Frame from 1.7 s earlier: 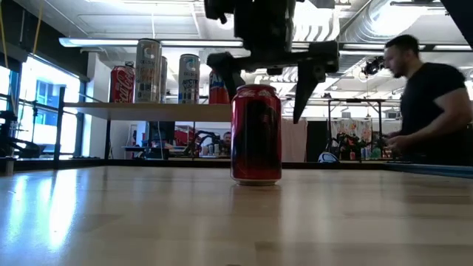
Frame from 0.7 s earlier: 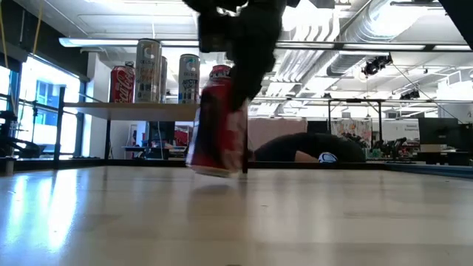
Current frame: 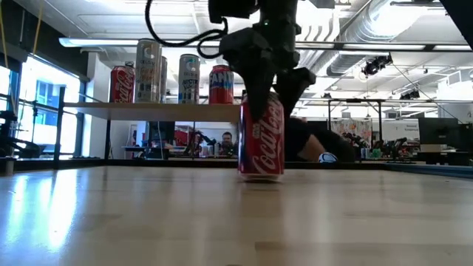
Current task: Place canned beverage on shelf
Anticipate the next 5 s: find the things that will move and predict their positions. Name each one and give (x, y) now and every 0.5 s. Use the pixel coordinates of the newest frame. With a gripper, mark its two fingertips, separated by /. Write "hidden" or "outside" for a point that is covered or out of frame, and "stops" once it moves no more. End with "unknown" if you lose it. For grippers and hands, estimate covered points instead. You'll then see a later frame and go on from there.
red Coca-Cola can: (262, 136) (265, 137) (270, 137) (266, 137) (243, 137) (223, 137) (212, 136) (201, 136) stops
robot's right gripper: (259, 134)/(280, 138) (258, 136)/(285, 139) (266, 136)/(295, 139) (265, 137)/(292, 140) (226, 128)/(257, 139) (207, 119)/(237, 134) (202, 114)/(232, 131) (282, 99)/(304, 106) (298, 67)/(310, 76) (326, 74)/(322, 90) (336, 92)/(330, 108)

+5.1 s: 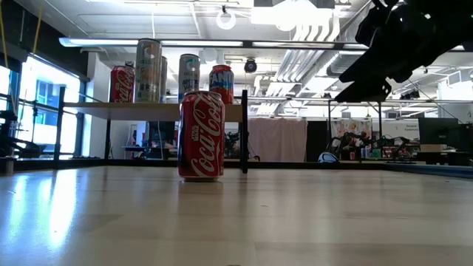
robot's left gripper: outside outside outside outside (285, 25)/outside (206, 77)/(255, 33) (170, 133)/(221, 112) (171, 139)/(220, 123) (174, 128)/(220, 116) (180, 124)/(226, 116) (182, 146)/(224, 151)

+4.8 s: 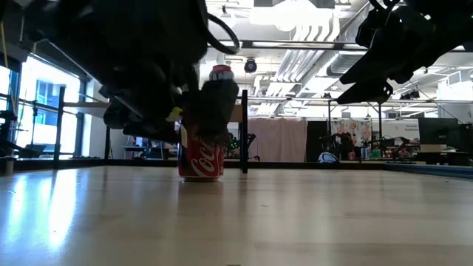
red Coca-Cola can: (201, 136) (203, 136) (204, 136) (206, 137) (207, 137) (204, 137) (189, 130) (154, 106) (117, 76) (103, 71) (99, 62)
robot's left gripper: (181, 139)/(225, 140) (185, 150)/(228, 154) (187, 151)/(230, 153) (187, 151)/(230, 153) (187, 155)/(230, 155) (184, 156)/(225, 156) (183, 151)/(212, 149) (137, 126)/(167, 124) (106, 90)/(134, 88) (92, 84)/(117, 81) (93, 72)/(115, 69)

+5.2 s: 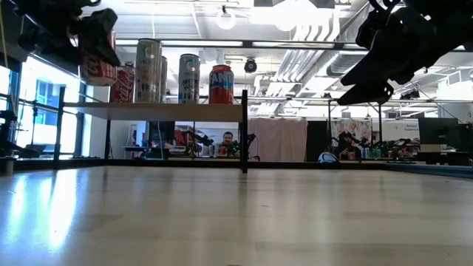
red Coca-Cola can: (98, 57) (99, 60) (100, 64) (101, 67) (101, 75) (104, 76) (107, 77) stops
robot's left gripper: (94, 67)/(115, 64) (86, 65)/(108, 65) (90, 66)/(113, 67) (92, 74)/(115, 76) (91, 82)/(114, 83) (98, 86)/(120, 87) (98, 88)/(121, 90) (96, 91)/(121, 91) (92, 93)/(125, 94) (88, 103)/(123, 104) (86, 101)/(120, 100)

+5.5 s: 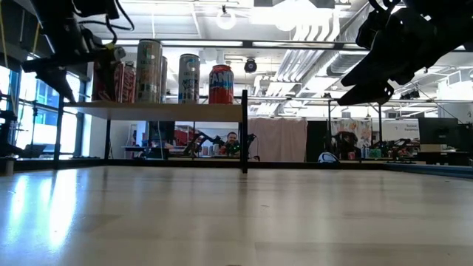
robot's left gripper: (79, 102)/(113, 98) (98, 104)/(131, 85) (157, 105)/(189, 60) (236, 14)/outside outside outside outside outside outside outside outside
robot's right gripper: (338, 97)/(333, 114) (338, 97)/(333, 114) (338, 98)/(334, 114) (339, 98)/(334, 115) (339, 98)/(334, 115) (340, 84)/(335, 111) outside/(321, 0) (377, 23)/(370, 56) outside outside outside

